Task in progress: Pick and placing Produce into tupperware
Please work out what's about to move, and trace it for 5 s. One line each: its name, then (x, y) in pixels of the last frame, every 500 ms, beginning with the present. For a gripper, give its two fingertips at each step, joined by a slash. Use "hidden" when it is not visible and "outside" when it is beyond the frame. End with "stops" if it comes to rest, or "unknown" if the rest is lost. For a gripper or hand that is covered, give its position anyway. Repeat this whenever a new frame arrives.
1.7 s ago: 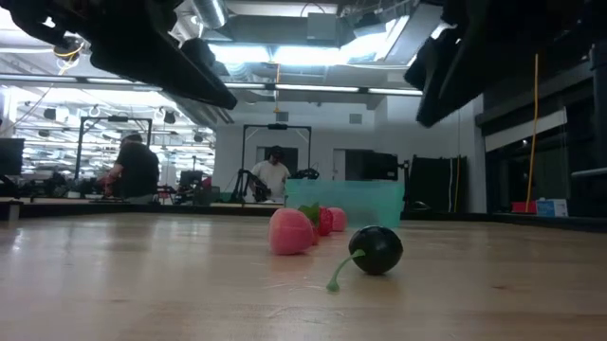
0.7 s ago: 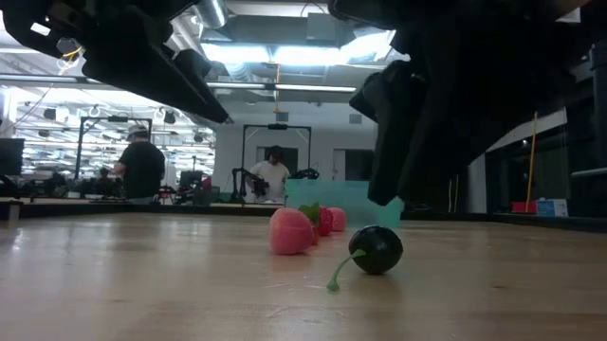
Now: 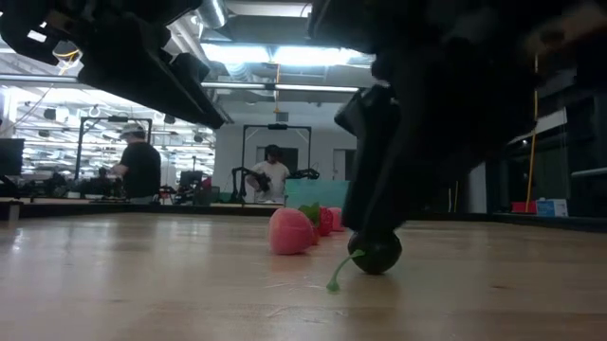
dark cherry with green stem: (374, 252) (372, 252) (356, 203) (329, 120) (325, 78) (318, 63) (302, 56) (295, 61) (299, 66) stops
robot's left gripper: (220, 125)/(200, 119) (218, 128)/(198, 123) (218, 128)/(198, 122) (219, 126)/(199, 120) (252, 75)/(236, 62) (279, 65)/(272, 40) (278, 66)/(269, 34) (287, 120)/(281, 94) (289, 97)/(281, 68) (291, 88)/(291, 87) (289, 92)/(289, 92)
robot's right gripper: (372, 233)/(350, 228) (374, 279)/(352, 267) (362, 272)/(348, 264) (308, 142)/(305, 144) (313, 97)/(316, 96) (307, 68)/(312, 64) (287, 68)/(293, 64) (281, 67)/(287, 63) (289, 78)/(294, 75) stops

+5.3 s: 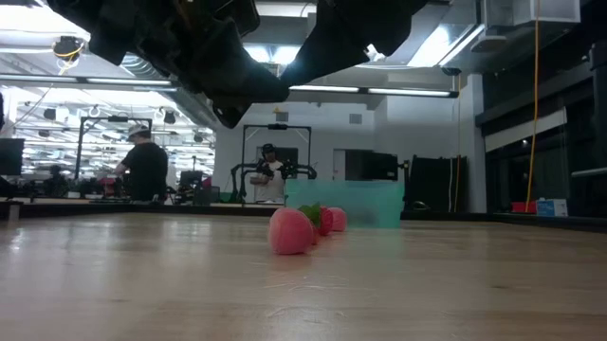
dark cherry with green stem: (296, 71) (291, 59) (281, 34) (291, 46) (301, 58) (321, 85) (345, 116) (339, 163) hidden hidden hidden
robot's left gripper: (286, 96)/(286, 96) (276, 73)/(276, 73) (271, 54)/(271, 54) (272, 52)/(272, 52) (290, 63)/(290, 63) (311, 110)/(311, 110) (339, 130)/(339, 130) (332, 174)/(332, 174) (329, 195)/(329, 195) (328, 198)/(330, 197) (333, 158)/(336, 155)
robot's right gripper: (285, 83)/(297, 75) (331, 100)/(339, 92) (379, 48)/(389, 42) (411, 73)/(416, 75) (427, 57)/(422, 66) (416, 70)/(412, 79) (397, 85)/(393, 92) (399, 97)/(396, 103) stops

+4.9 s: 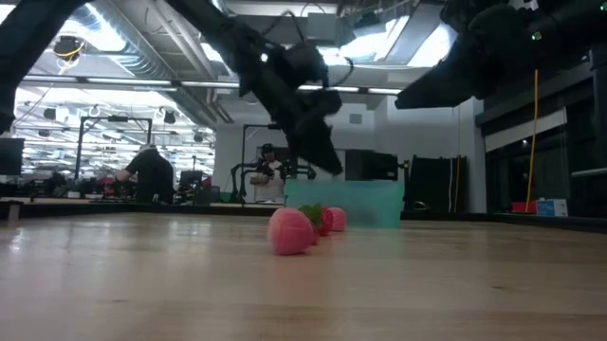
robot's left gripper: (336, 173)/(338, 171) (317, 103)/(318, 99) (274, 61)/(273, 57) (221, 49)/(217, 42) (199, 49)/(196, 45) (192, 54)/(189, 51) (190, 61)/(188, 57) (193, 72)/(185, 64) stops
robot's right gripper: (397, 98)/(394, 105) (394, 89)/(391, 97) (394, 70)/(387, 83) (394, 65)/(387, 81) (397, 101)/(388, 109) (378, 134)/(368, 133) (358, 177)/(354, 171) (343, 191)/(343, 185) (336, 216)/(337, 207) (332, 224)/(333, 214) (333, 220)/(334, 218)

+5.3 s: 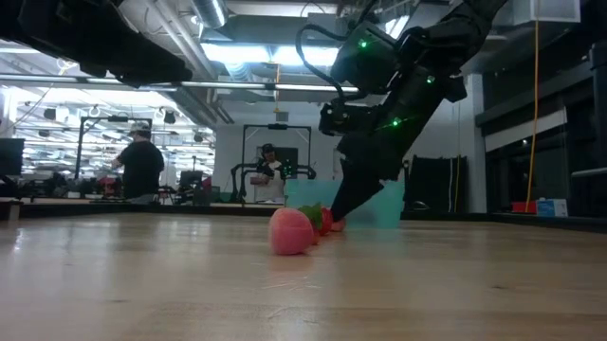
pink toy peach: (333, 219) (328, 173) (333, 99) (372, 84) (413, 66) (429, 54) (417, 76) (383, 123) (352, 156) (345, 168) (351, 175)
robot's left gripper: (192, 76)/(184, 68) (192, 76)/(184, 69) (191, 76)/(184, 69) (191, 76)/(184, 69) (191, 75)/(184, 68) (191, 72)/(181, 63) (191, 72)/(181, 63) (198, 78)/(192, 71) (201, 85)/(196, 78) stops
robot's right gripper: (331, 221)/(332, 220) (325, 173)/(326, 173) (333, 97)/(333, 99) (379, 93)/(379, 95) (411, 69)/(409, 72) (441, 42)/(436, 46) (415, 65)/(414, 68) (375, 119)/(377, 120) (346, 157)/(349, 158) (344, 166)/(347, 167) (348, 172)/(350, 172)

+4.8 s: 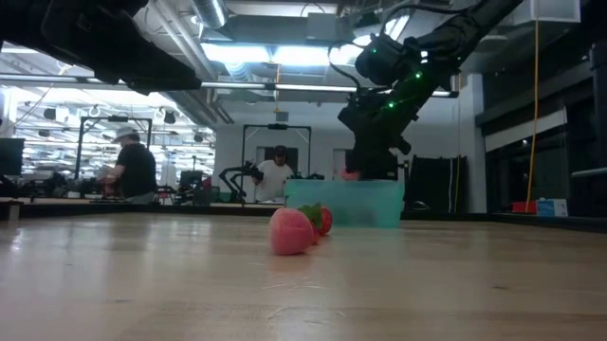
robot's left gripper: (201, 84)/(195, 77) (201, 85)/(195, 77) (201, 85)/(195, 77) (201, 85)/(195, 77) (201, 85)/(195, 77) (202, 79)/(196, 70) (200, 73)/(191, 60) (207, 53)/(199, 37) (240, 92)/(232, 84) (266, 136)/(252, 130) (285, 166)/(275, 161)
robot's right gripper: (348, 172)/(350, 172) (347, 172)/(350, 172) (346, 171)/(350, 171) (344, 170)/(351, 171) (339, 148)/(345, 153) (383, 82)/(385, 90) (427, 21)/(418, 35) (453, 38)/(441, 52) (457, 57)/(445, 70) (460, 69)/(448, 82) (463, 98)/(452, 109)

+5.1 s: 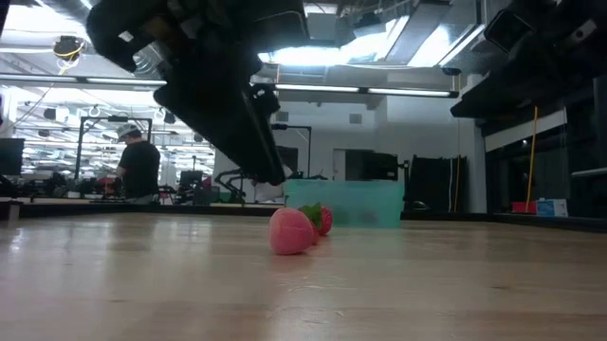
pink toy peach: (291, 231) (291, 231) (453, 238) (461, 239) (463, 239) (463, 239) (463, 239) (460, 239) (445, 240) (435, 240) (411, 201)
robot's left gripper: (281, 178)/(270, 174) (280, 196)/(269, 194) (287, 232)/(278, 238) (284, 224)/(271, 231) (266, 230)/(255, 239) (234, 235)/(223, 242) (226, 185)/(217, 193) (224, 186)/(216, 190) (221, 187)/(216, 189) (216, 188)/(215, 189) (220, 174)/(219, 175)
robot's right gripper: (463, 100)/(452, 111) (461, 95)/(450, 107) (461, 95)/(450, 107) (482, 84)/(467, 102) (487, 86)/(468, 103) (503, 135)/(480, 151) (498, 161)/(473, 172) (489, 226)/(465, 227) (463, 245)/(442, 244) (445, 244)/(443, 244) (426, 216)/(425, 216)

